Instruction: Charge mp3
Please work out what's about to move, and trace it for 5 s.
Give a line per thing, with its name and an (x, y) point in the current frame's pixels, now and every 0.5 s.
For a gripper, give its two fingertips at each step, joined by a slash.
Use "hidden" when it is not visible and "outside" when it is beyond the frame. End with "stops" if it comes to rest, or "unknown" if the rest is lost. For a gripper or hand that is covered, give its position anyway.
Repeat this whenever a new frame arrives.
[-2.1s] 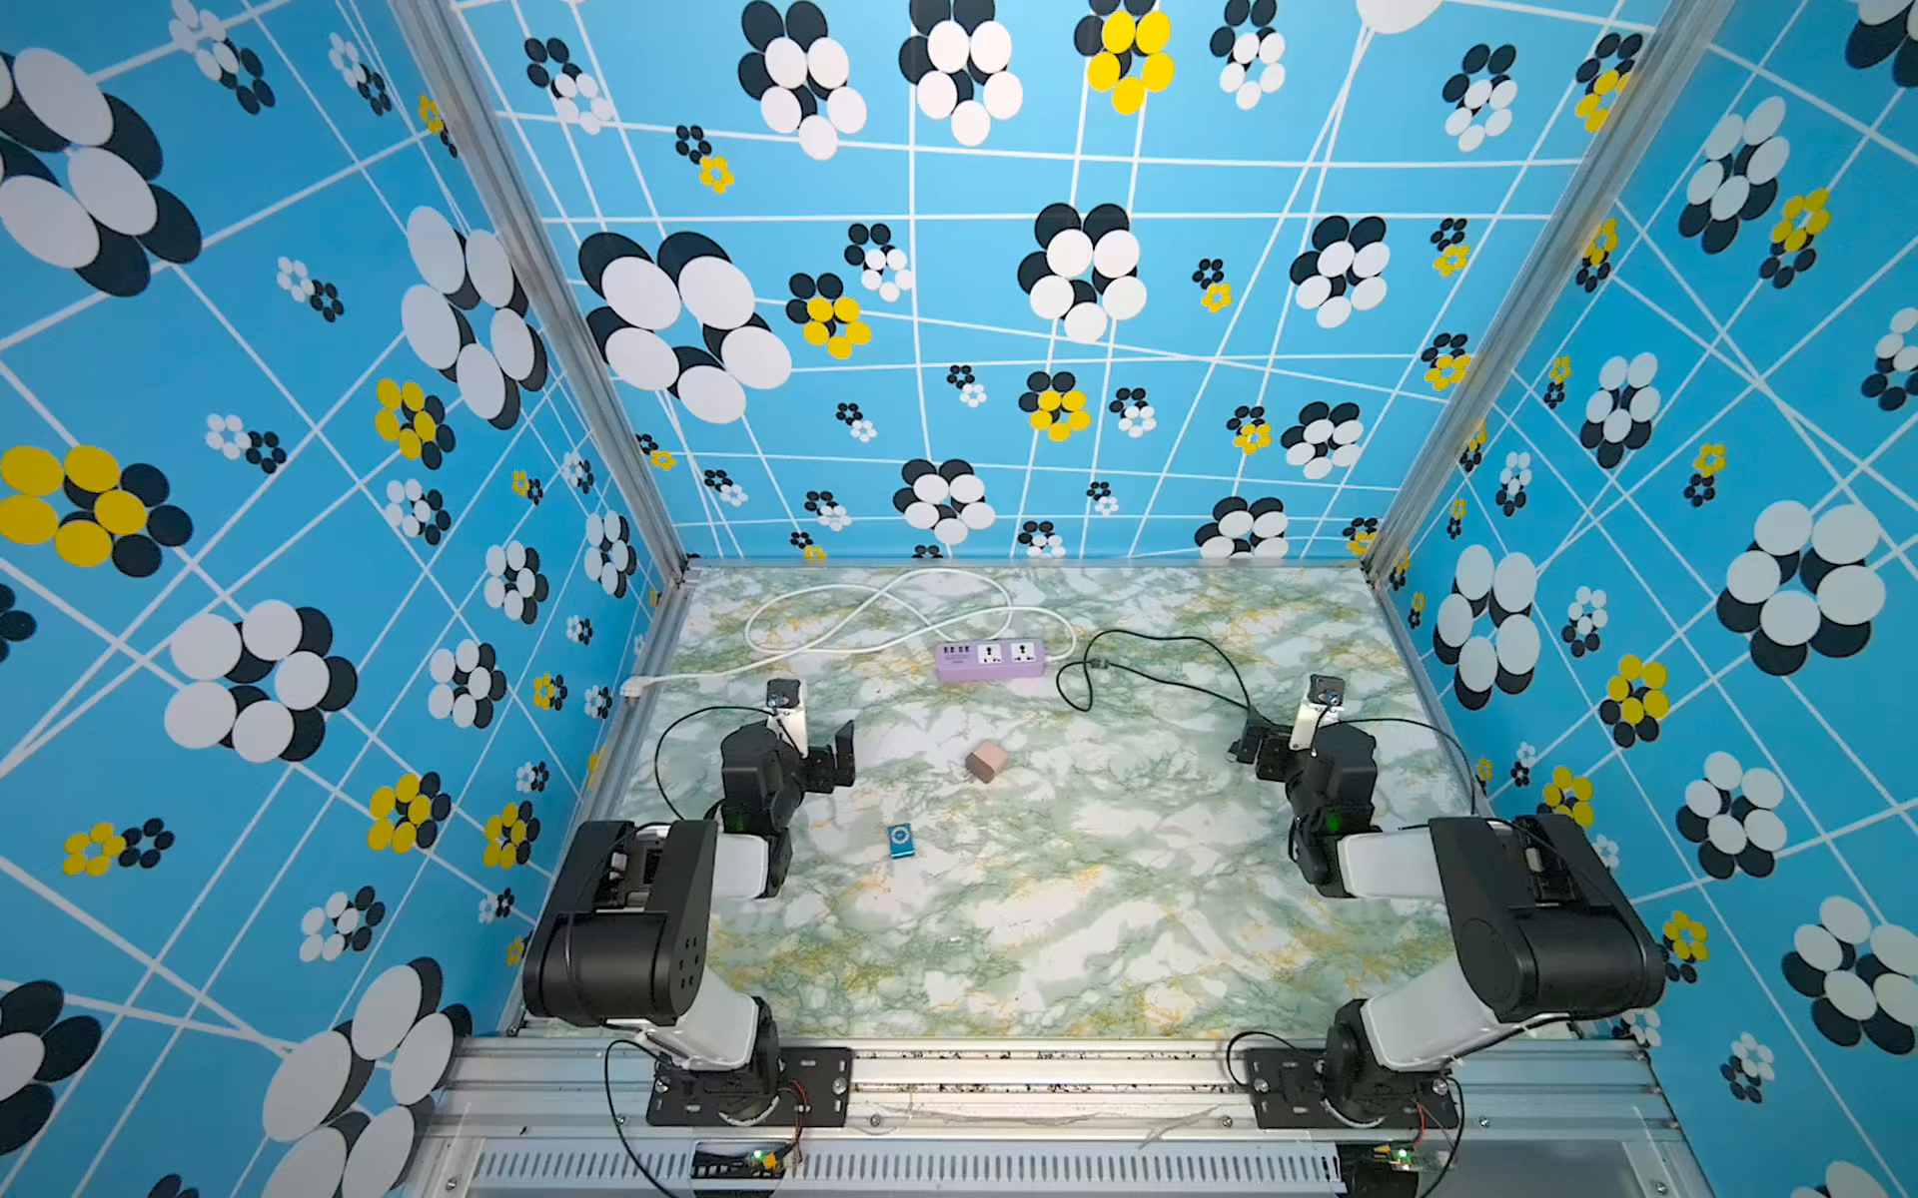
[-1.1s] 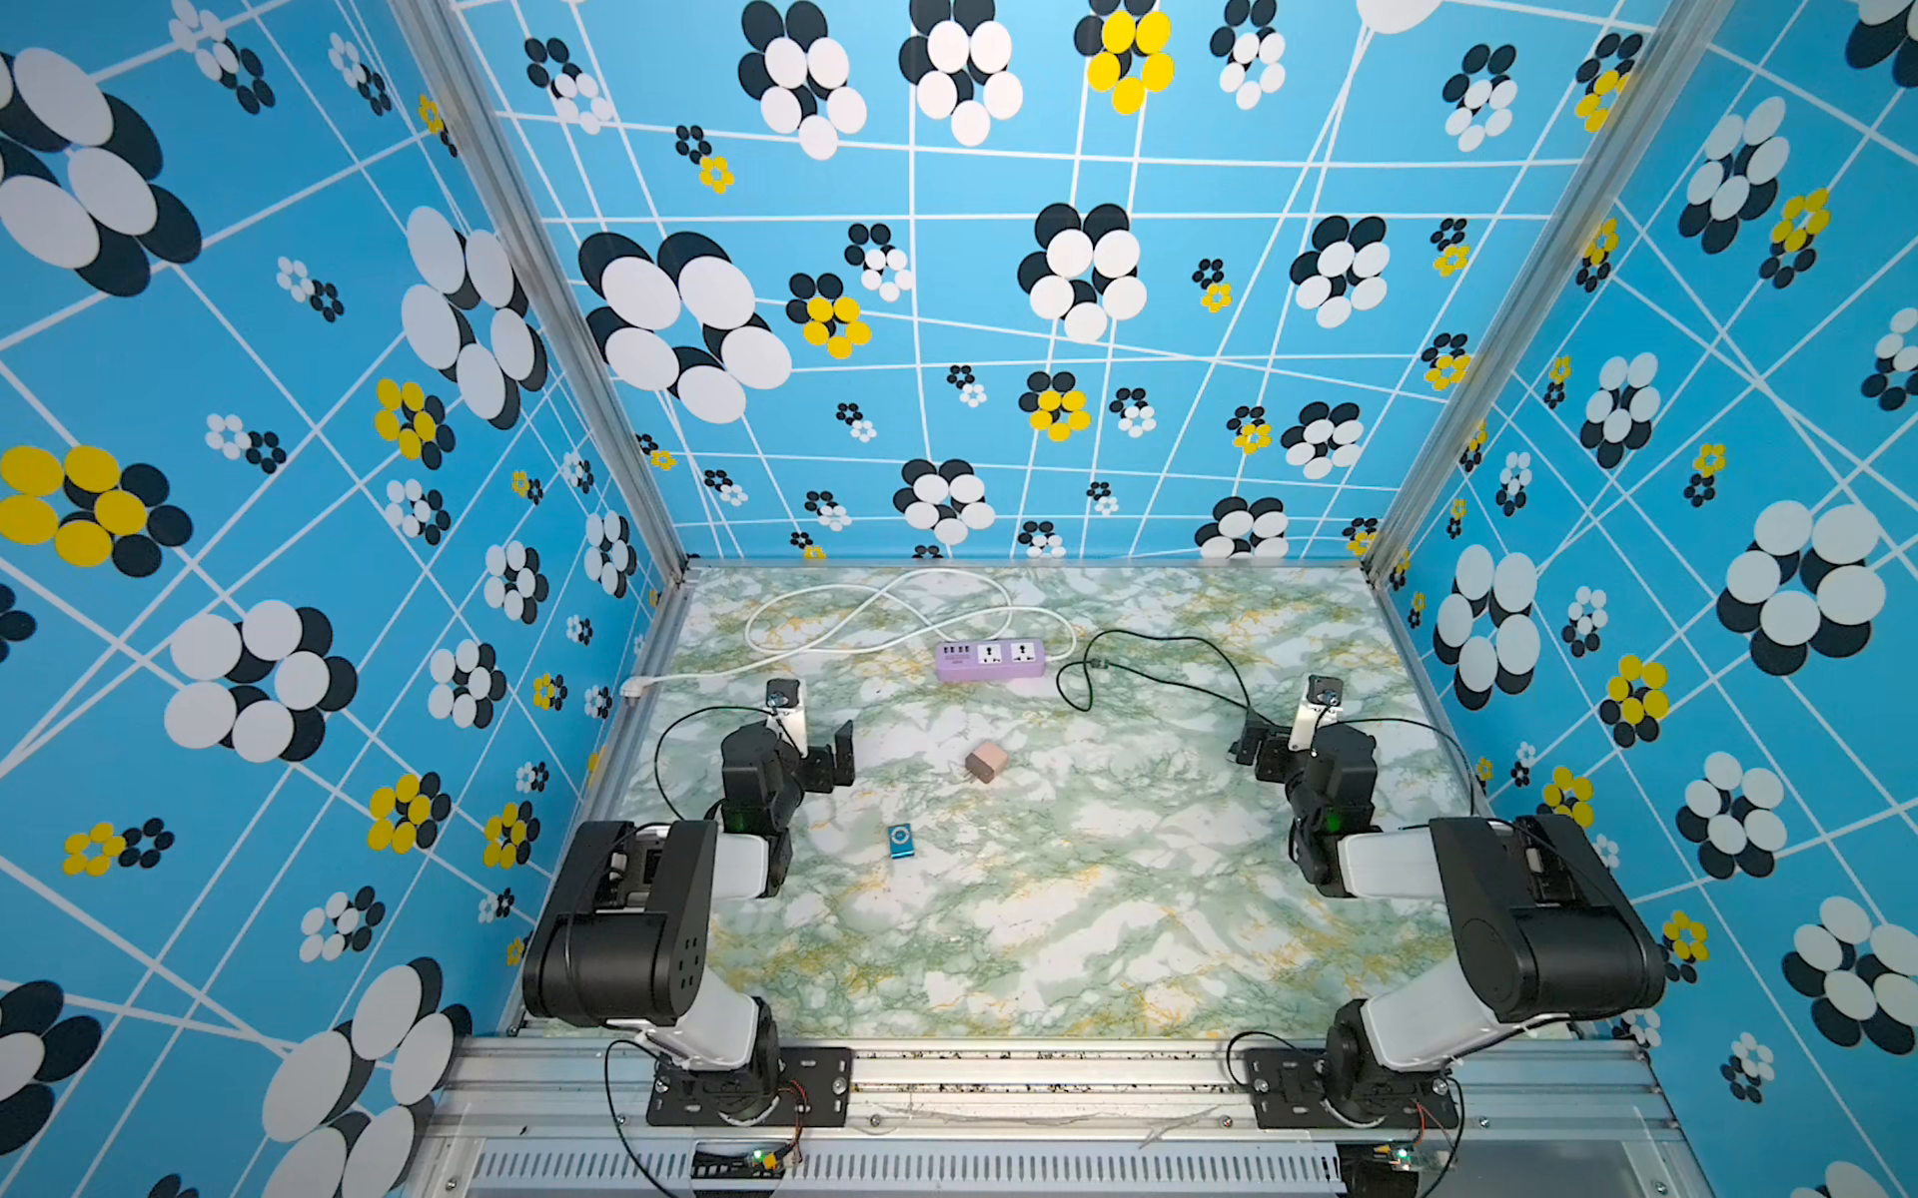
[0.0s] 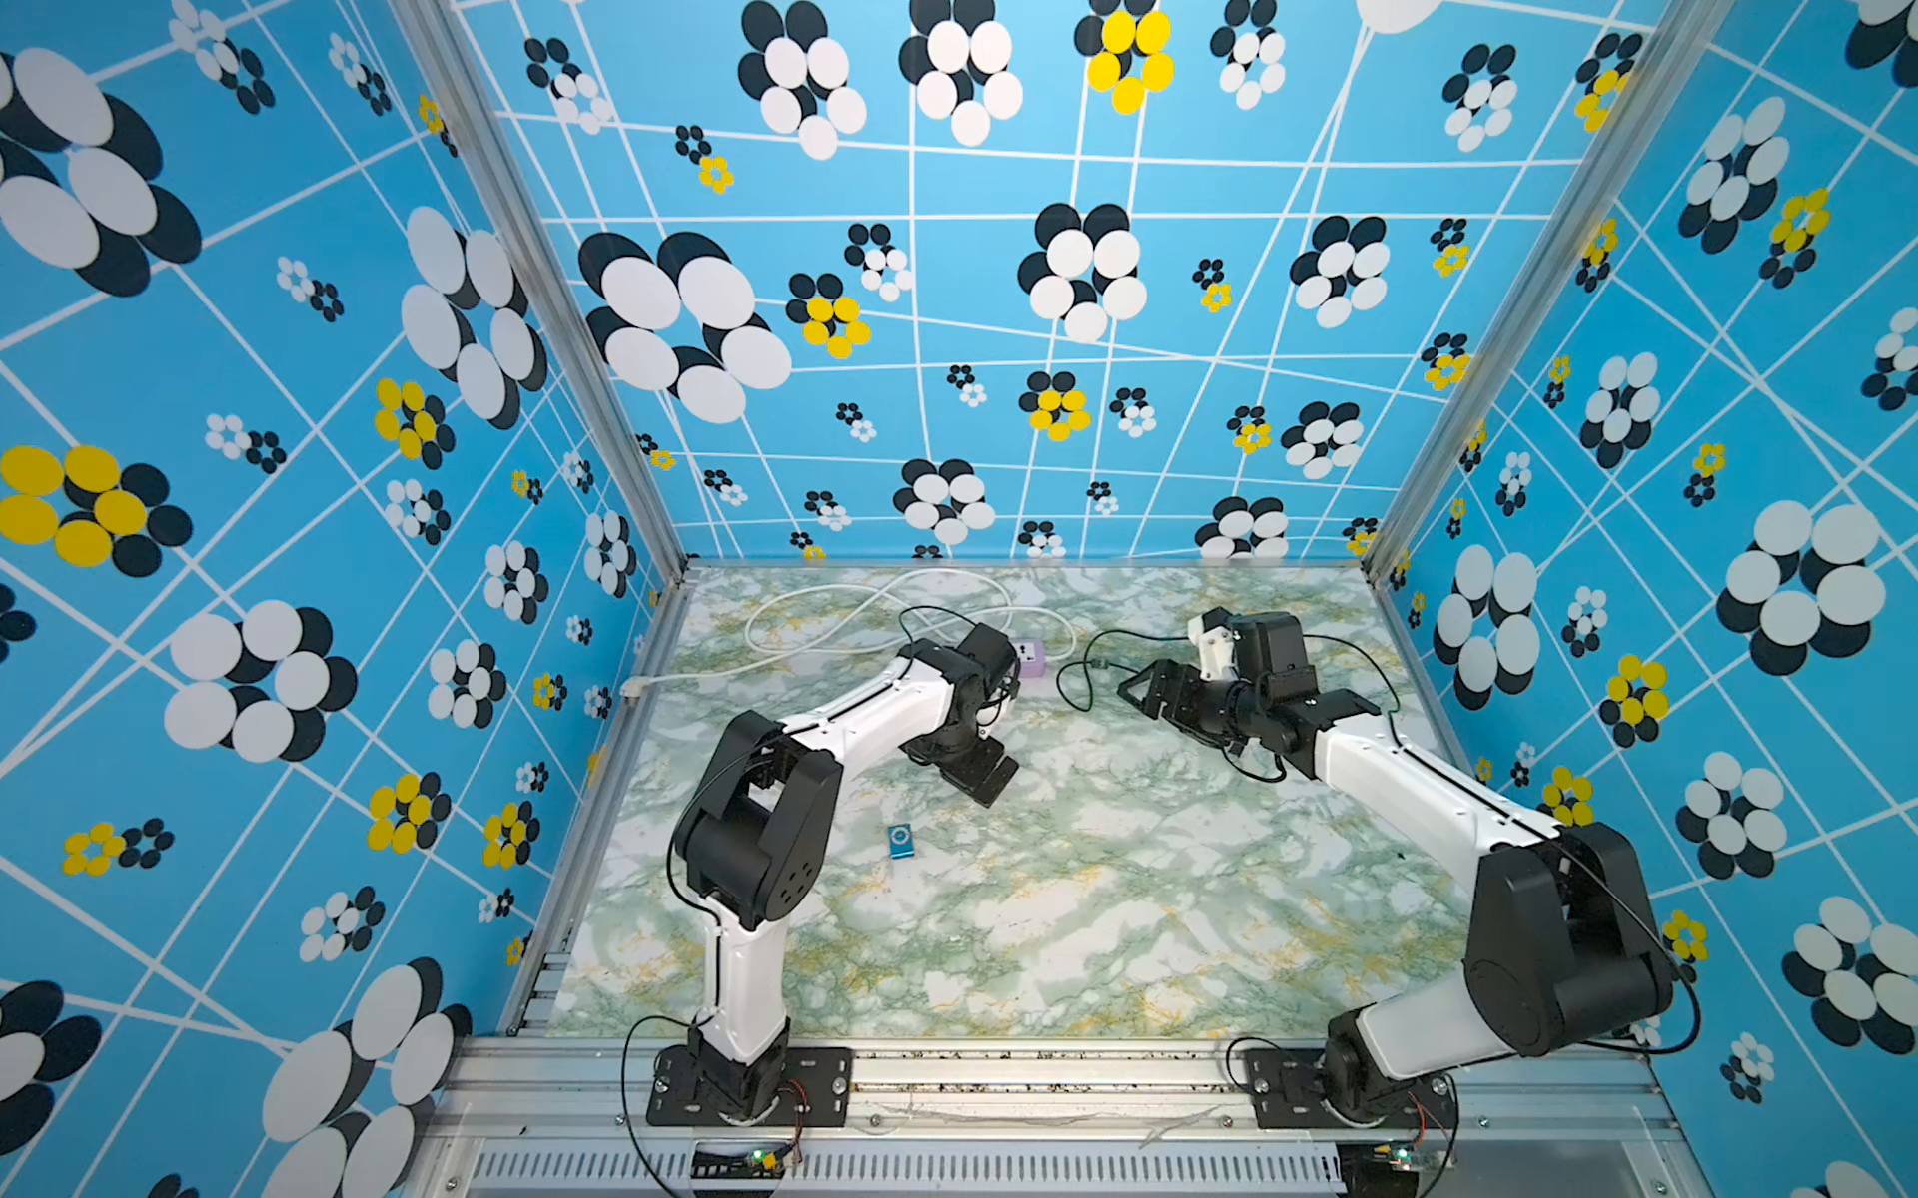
robot's left gripper: (933, 759)/(991, 798) (967, 748)/(1005, 772) (977, 757)/(1006, 775) (1011, 775)/(1032, 793) (1025, 805)/(1041, 830) (1014, 806)/(1030, 831) (1011, 806)/(1029, 831) (998, 787)/(1040, 832) (1075, 688)/(1116, 723) (1121, 707)/(1142, 723) (1128, 709)/(1132, 713)
robot's right gripper: (1120, 689)/(1162, 711) (1120, 691)/(1161, 714) (1119, 688)/(1161, 711) (1216, 694)/(1254, 717) (1241, 723)/(1267, 734) (1238, 722)/(1261, 729) (1241, 713)/(1244, 714) (1230, 698)/(1232, 698) (1169, 662)/(1170, 663) (1155, 661)/(1156, 662) (1144, 649)/(1163, 665)

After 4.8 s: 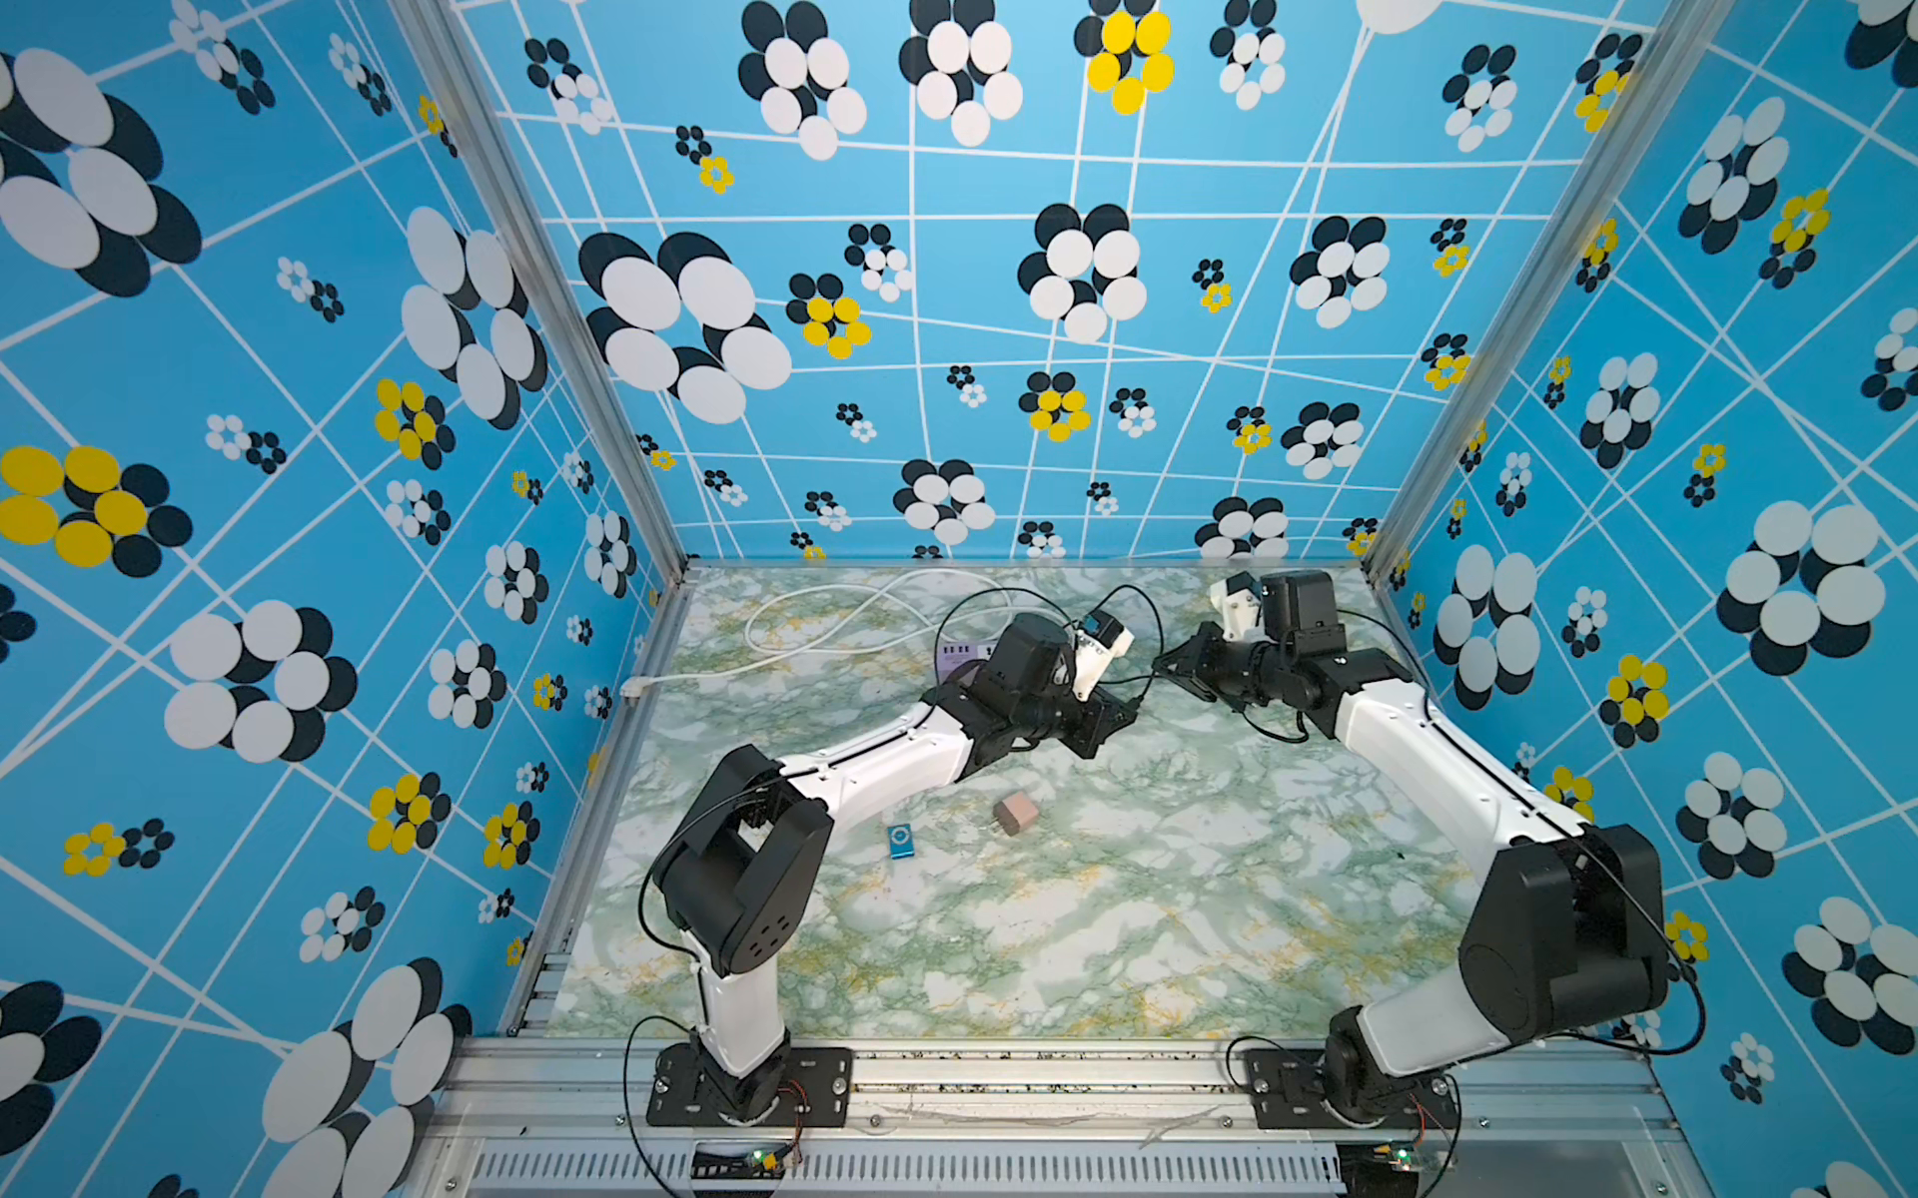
black USB cable: (1136, 653) (1103, 662) (1109, 692) (1103, 674) (1106, 686) stops
robot's left gripper: (1130, 713)/(1134, 716) (1111, 656)/(1115, 658) (1121, 623)/(1123, 625) (1112, 618)/(1114, 620) (1111, 618)/(1113, 620) (1107, 617)/(1113, 621) (1105, 619)/(1108, 621) (1103, 623)/(1104, 623) (1104, 622)/(1105, 622) (1107, 621)/(1108, 622) (1032, 661)/(1060, 678)
robot's right gripper: (1154, 663)/(1155, 664) (1142, 629)/(1148, 646) (1122, 578)/(1115, 580) (1115, 606)/(1114, 606) stops

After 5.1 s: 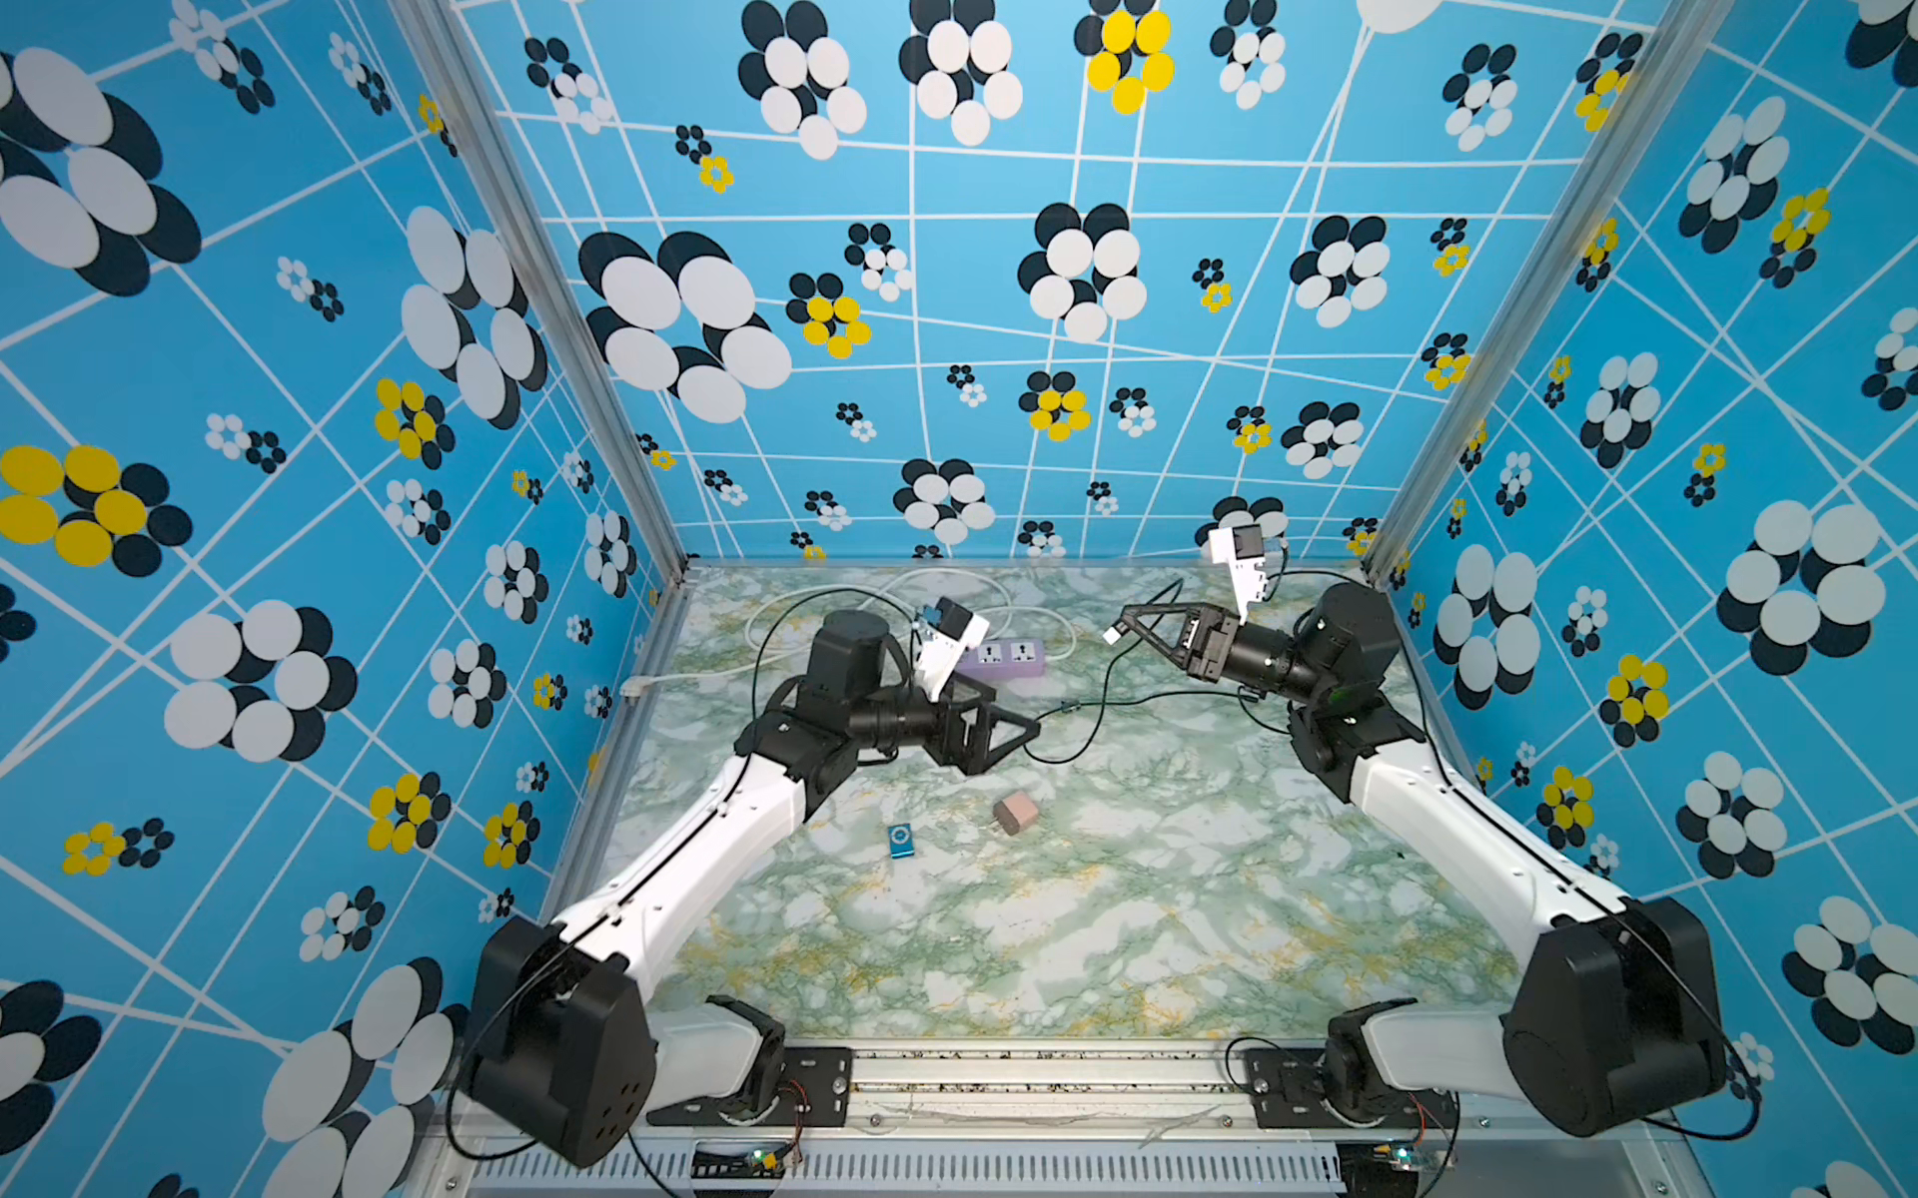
pink charger block: (1016, 812) hidden hidden (1037, 782) (1067, 681) (1103, 588) (1114, 606) (1118, 616) (1118, 612) (1118, 606) (1108, 621)
black USB cable: (1109, 695) (1146, 707) (1159, 710) (1160, 710) (1157, 698) (1137, 695) (1119, 704) (1129, 696) (1125, 697) (1115, 701) (1109, 703)
robot's left gripper: (998, 696)/(1039, 730) (977, 795)/(1019, 855) (985, 795)/(1026, 841) (1002, 800)/(1022, 820) (1076, 613)/(1091, 645) (1106, 583)/(1106, 618) (1118, 600)/(1114, 636) (1120, 613)/(1113, 649) (1121, 608)/(1115, 641) stops
robot's right gripper: (1123, 613)/(1123, 613) (1156, 652)/(1158, 652) (1170, 643)/(1171, 644) (1169, 646)/(1170, 646) (1169, 594)/(1170, 593) (1158, 575)/(1158, 571) (1140, 595)/(1140, 590) (1141, 590)/(1141, 585) (1140, 585)/(1140, 579) (1150, 574)/(1150, 569) (1135, 592)/(1135, 587)

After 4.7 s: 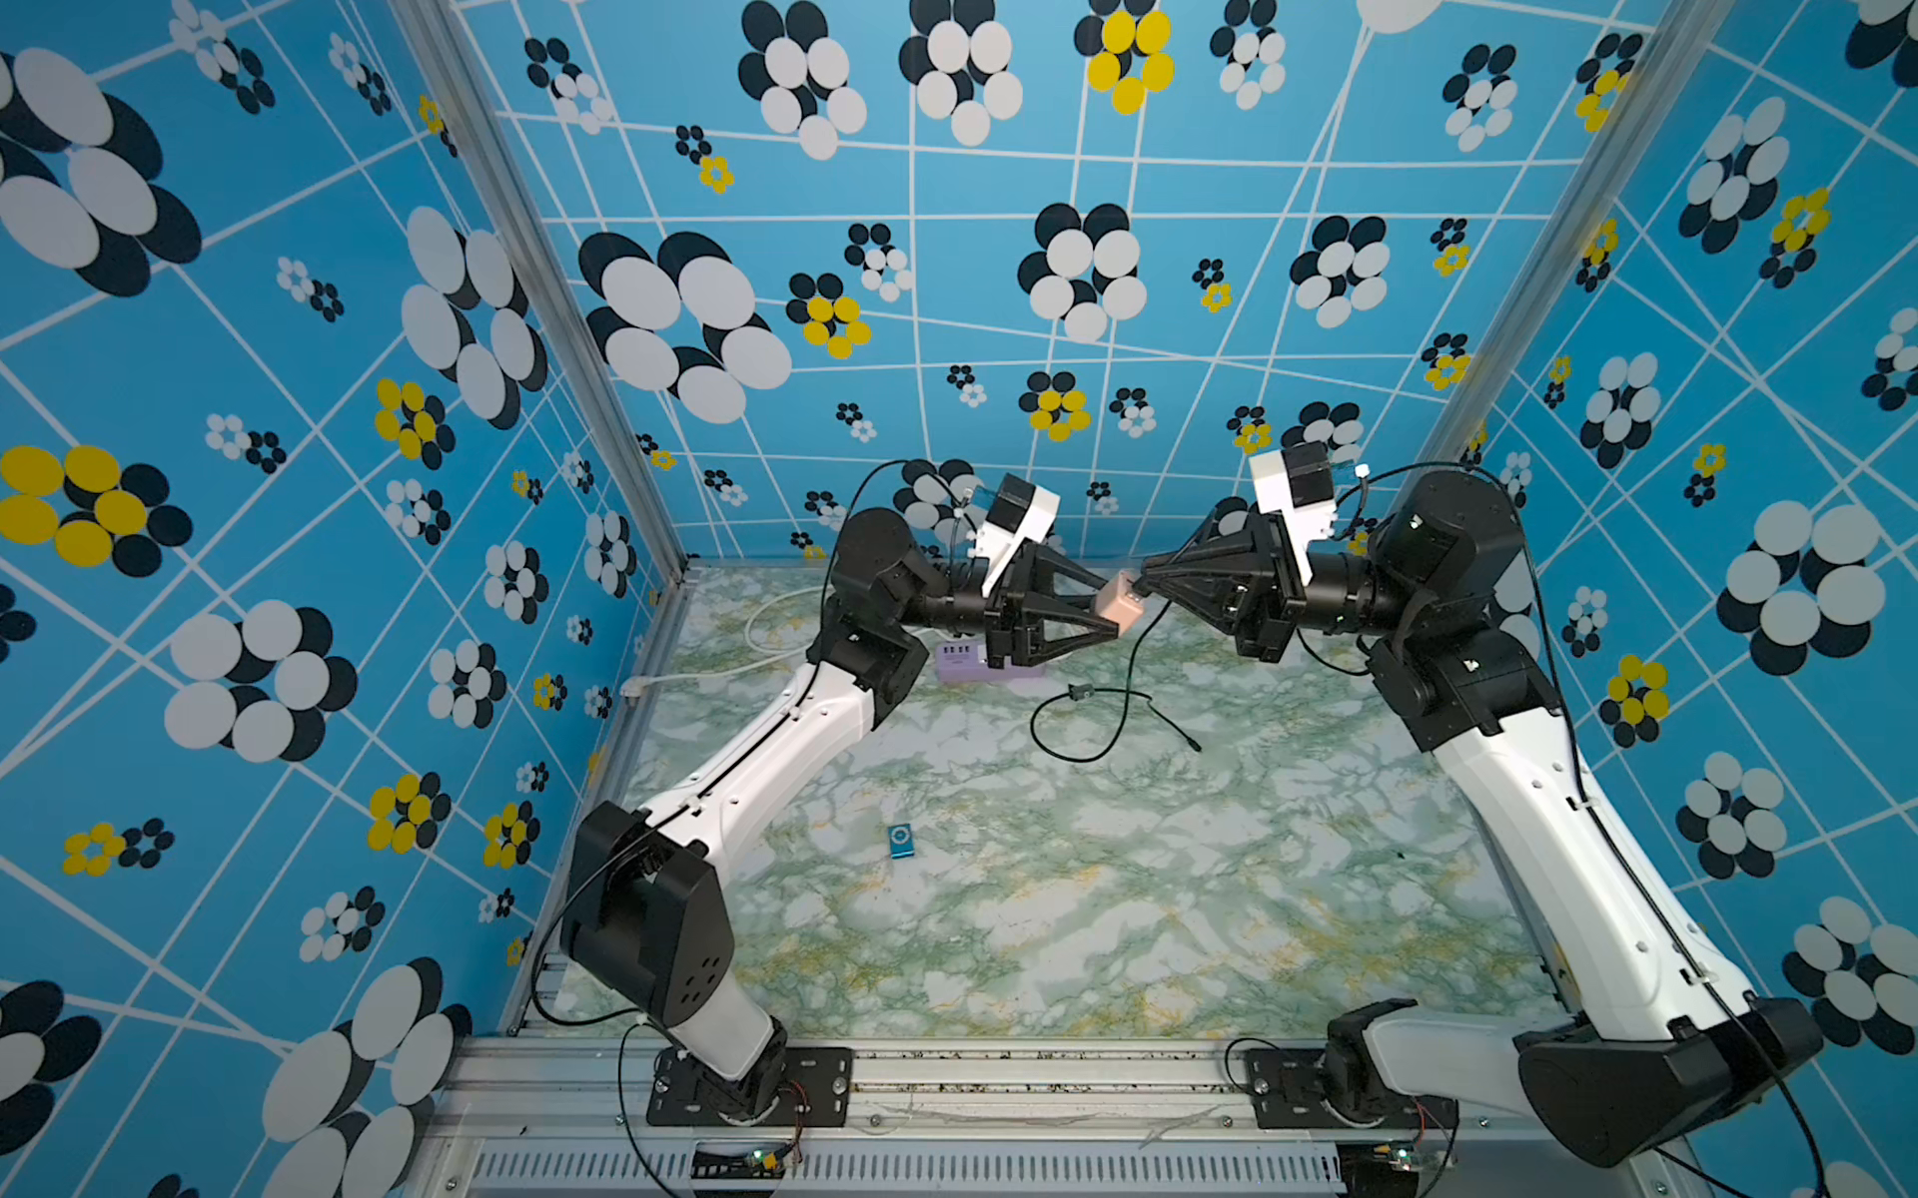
pink charger block: (1118, 602) (1099, 637) (1081, 672) (1071, 725) (1066, 757) (1064, 694) (1063, 647) (1050, 645) (1020, 640) (991, 638) (989, 638)
black USB cable: (1109, 704) (1109, 702) (1109, 699) (1117, 707) (1127, 715) (1104, 705) (1092, 697) (1096, 690) (1080, 676) (1048, 655) (1021, 641)
robot's left gripper: (1122, 597)/(1117, 629) (1124, 595)/(1117, 623) (1065, 602)/(1068, 625) (1053, 731)/(1068, 745) (1065, 815)/(1082, 837) (1041, 668)/(1061, 685) (1054, 645)/(1075, 664) (1027, 628)/(1069, 669) (873, 663)/(926, 659) (859, 671)/(912, 664) (860, 686)/(913, 677)
robot's right gripper: (1142, 578)/(1142, 572) (1134, 597)/(1134, 591) (1151, 628)/(1175, 583) (1190, 760)/(1238, 769) (1237, 722)/(1259, 752) (1124, 622)/(1134, 668) (1058, 624)/(1079, 656) (1049, 637)/(1056, 646) (998, 639)/(1005, 630) (989, 660)/(989, 647) (986, 639)/(987, 626)

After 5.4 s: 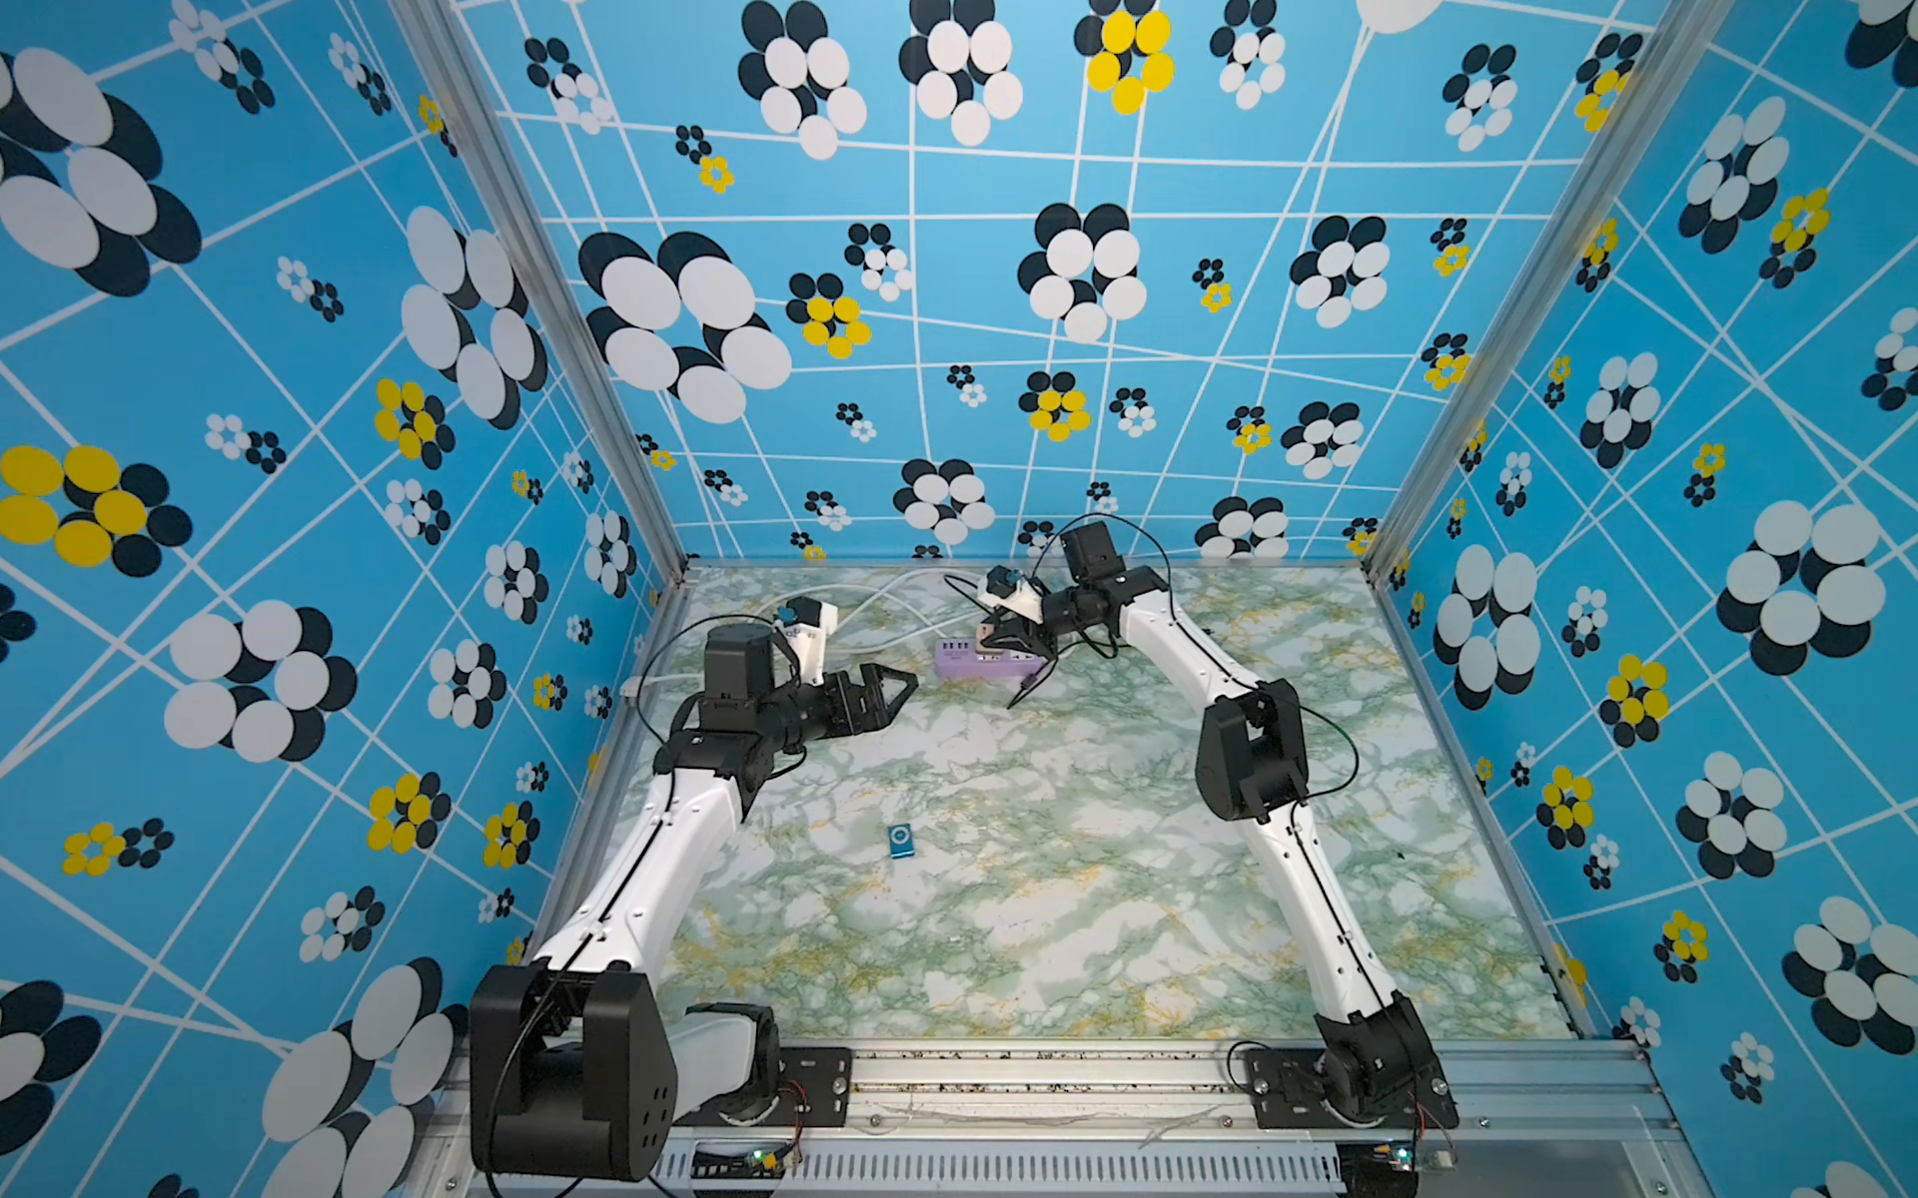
pink charger block: (989, 638) (989, 644) (992, 683) hidden hidden hidden hidden hidden hidden (986, 752) (986, 752)
black USB cable: (1019, 641) (1019, 644) (1025, 680) (1035, 700) (1058, 745) (1061, 765) stops
purple power strip: (989, 659) (992, 662) (1001, 701) (1006, 718) (1020, 741) (1004, 748) (989, 755) stops
robot's left gripper: (862, 691)/(914, 681) (863, 691)/(915, 682) (868, 687)/(918, 677) (874, 679)/(920, 669) (881, 685)/(923, 676) (884, 695)/(924, 686) (885, 686)/(923, 677) (884, 699)/(922, 691) (873, 710)/(916, 702) (838, 775)/(892, 745) (834, 799)/(889, 765)
robot's right gripper: (984, 641)/(984, 628) (987, 653)/(986, 639) (991, 694)/(989, 680) (987, 705)/(994, 693) (1008, 725)/(1020, 716) (987, 724)/(1001, 717) (975, 746)/(989, 739) (960, 788)/(1016, 758) (1155, 721)/(1208, 727) (1182, 703)/(1216, 727) (1192, 718)/(1195, 720)

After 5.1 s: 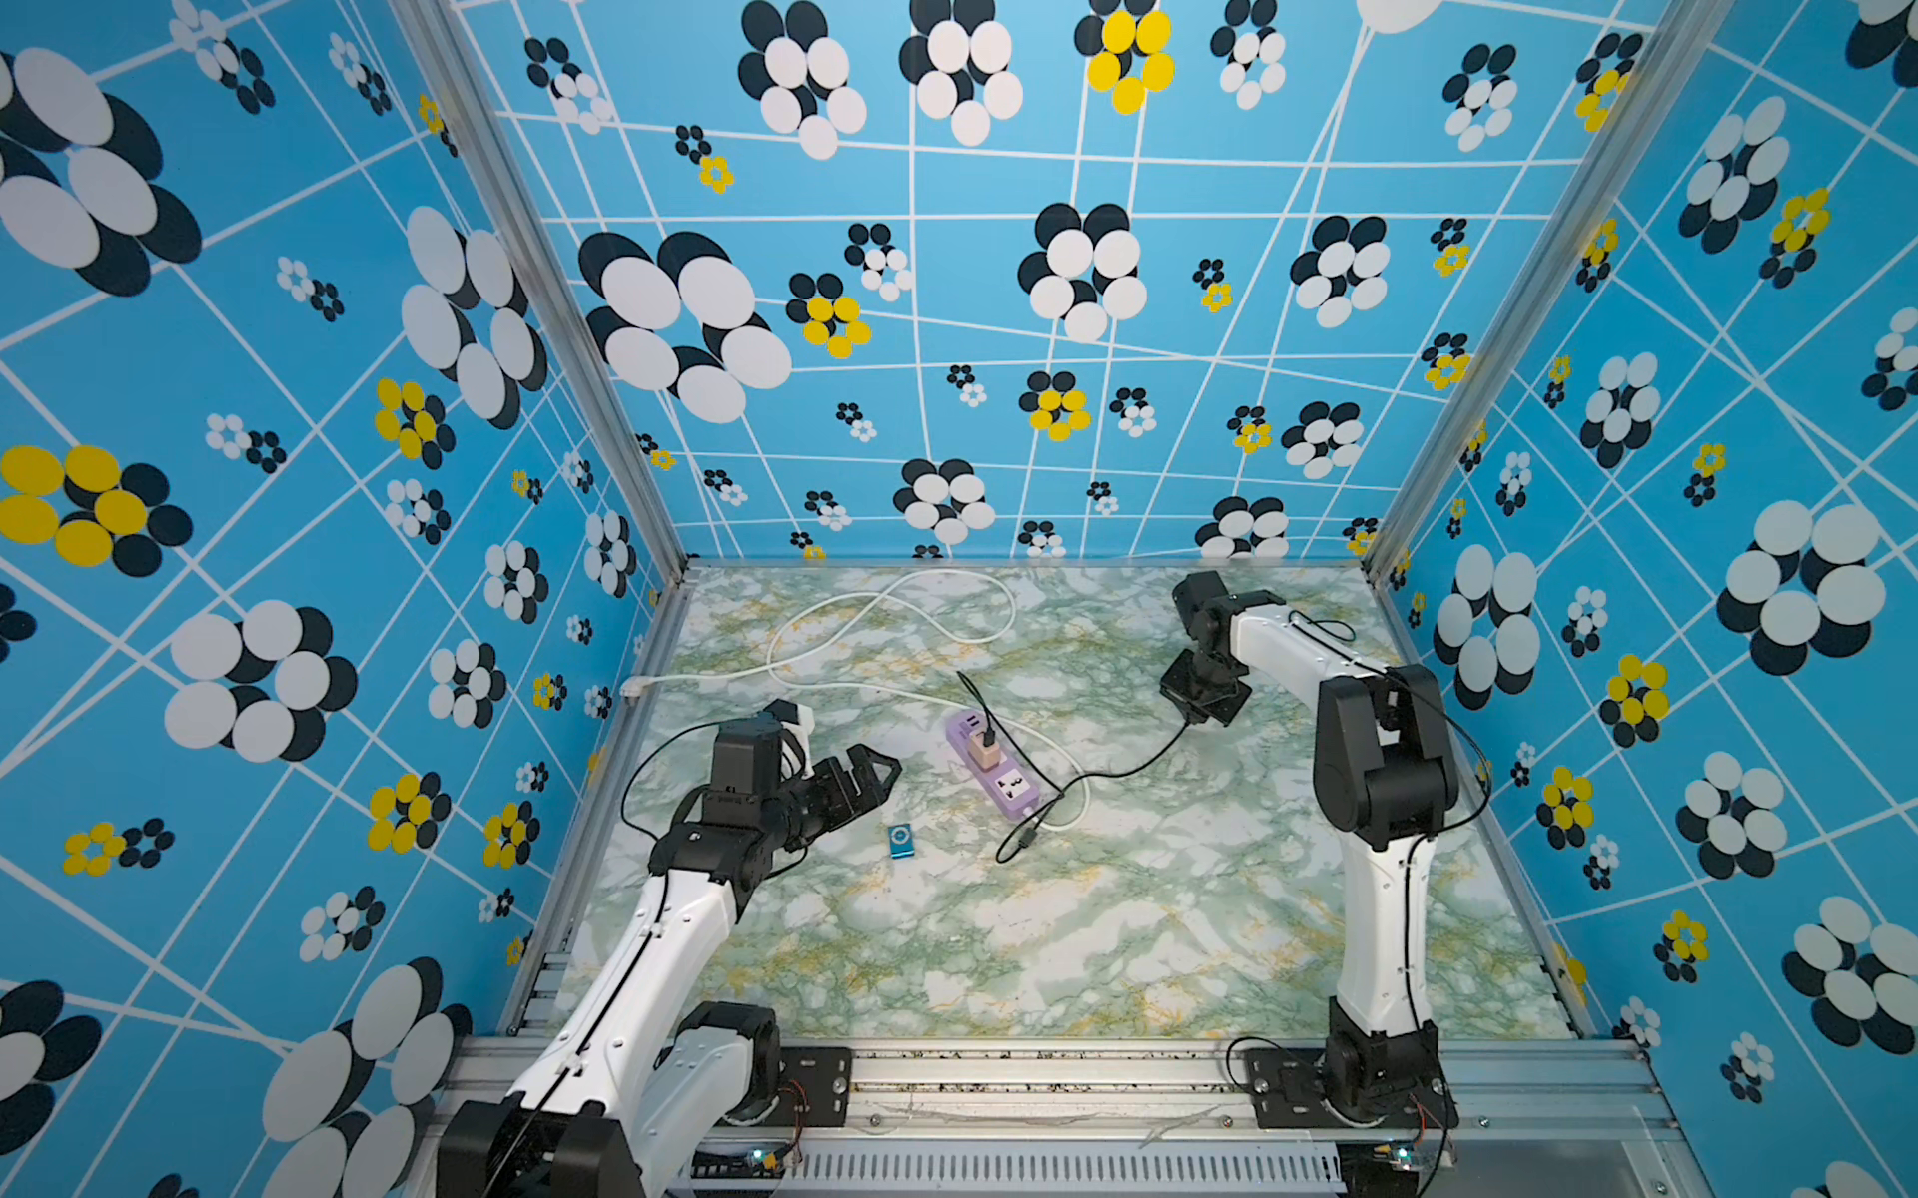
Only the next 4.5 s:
black USB cable: (1055, 776) (1053, 760) (1060, 733) (1070, 716) (1079, 701) (1076, 703) (1070, 709) (1073, 720) stops
robot's left gripper: (844, 799)/(899, 767) (979, 641)/(1030, 693) (1071, 624)/(1093, 650) (1092, 618)/(1093, 621) (1102, 592)/(1104, 594) (1090, 583)/(1092, 585) (1087, 587)/(1089, 589) (950, 587)/(1001, 654) (1034, 628)/(1036, 703) (1063, 655)/(1063, 690)
robot's right gripper: (1190, 715)/(1192, 717) (1097, 614)/(1098, 612) (1084, 587)/(1085, 584) (1118, 601)/(1139, 563) (1106, 555)/(1108, 533) (1072, 568)/(1089, 547) (1069, 553)/(1069, 552) (1073, 612)/(1074, 610) (1075, 681)/(1075, 679) (1076, 692)/(1076, 690)

